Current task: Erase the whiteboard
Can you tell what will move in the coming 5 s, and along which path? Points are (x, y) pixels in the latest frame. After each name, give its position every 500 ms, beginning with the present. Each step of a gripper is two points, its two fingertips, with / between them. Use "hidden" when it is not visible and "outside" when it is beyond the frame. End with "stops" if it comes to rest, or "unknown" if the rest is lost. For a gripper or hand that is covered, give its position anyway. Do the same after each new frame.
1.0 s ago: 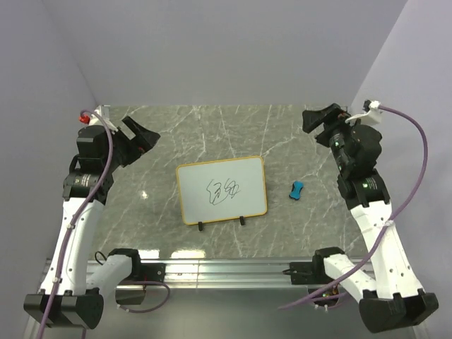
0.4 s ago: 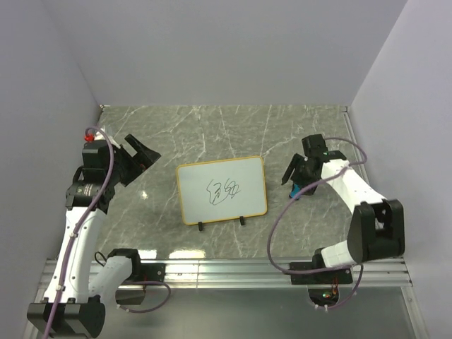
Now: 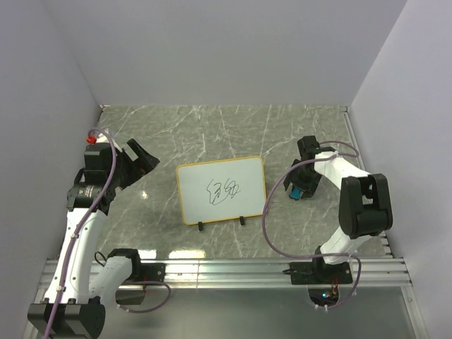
yellow-framed whiteboard: (222, 190) (222, 190) (221, 190) (218, 189) (220, 187) (219, 187) (218, 184) (216, 182) (214, 179) (210, 175) (210, 175)
blue bone-shaped eraser: (297, 190) (295, 189) (278, 184) (240, 180) (207, 186) (206, 192) (216, 195) (223, 191) (228, 186) (213, 164) (226, 167)
robot's left gripper: (138, 174)/(157, 160) (136, 175)/(156, 162) (156, 188)/(173, 178) (171, 193)/(182, 186) (184, 193)/(188, 191) stops
robot's right gripper: (287, 190)/(301, 197) (293, 193)/(299, 196) (267, 181)/(274, 182) (242, 185)/(249, 185) (205, 189)/(211, 187) (199, 191)/(206, 189) (217, 210)/(223, 209) (192, 174)/(199, 173) (228, 191)/(234, 191) (206, 164)/(212, 164) (225, 170)/(232, 172)

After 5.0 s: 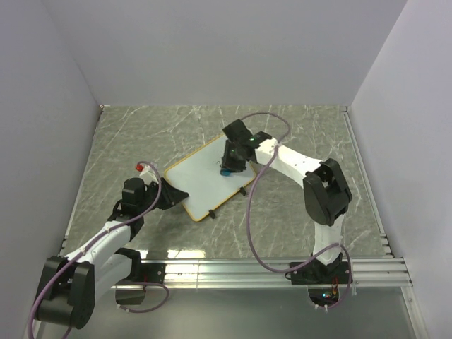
blue bone-shaped eraser: (226, 167) (229, 166) (215, 147) (209, 182) (228, 153) (216, 157) (194, 166) (271, 177) (272, 188) stops
robot's left gripper: (185, 195)/(187, 194) (185, 195)/(187, 194) (186, 195)/(188, 194) (185, 195)/(187, 194) (185, 194)/(186, 193) (185, 194)/(187, 193) (185, 194)/(187, 193) (178, 197)/(189, 193) (169, 188)/(185, 181) (147, 181)/(166, 170) (136, 184)/(157, 173)
robot's right gripper: (223, 169)/(229, 171) (232, 176)/(239, 178) (210, 149)/(216, 151) (205, 185)/(211, 186) (220, 156)/(225, 159) (206, 165)/(211, 167) (183, 168)/(189, 170) (269, 175)/(274, 178) (265, 187)/(284, 197) (249, 180)/(268, 184) (268, 208)/(285, 206)

